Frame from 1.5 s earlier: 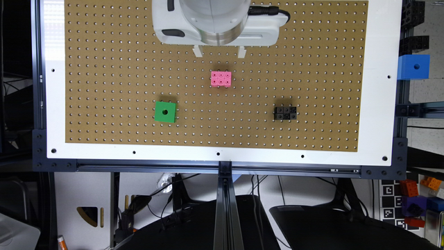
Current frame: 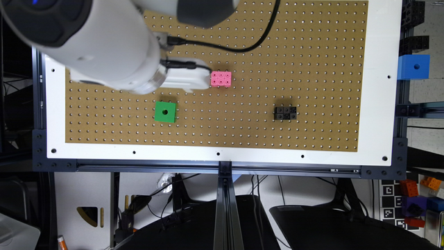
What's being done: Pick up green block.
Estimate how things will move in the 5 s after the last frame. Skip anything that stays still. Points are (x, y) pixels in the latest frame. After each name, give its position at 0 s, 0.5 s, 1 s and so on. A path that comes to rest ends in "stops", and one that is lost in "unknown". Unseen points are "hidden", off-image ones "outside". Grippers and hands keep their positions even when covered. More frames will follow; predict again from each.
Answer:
gripper: (168, 86) (152, 96) (142, 93) (149, 97) (156, 100) (160, 103) (161, 107) (164, 111) stops

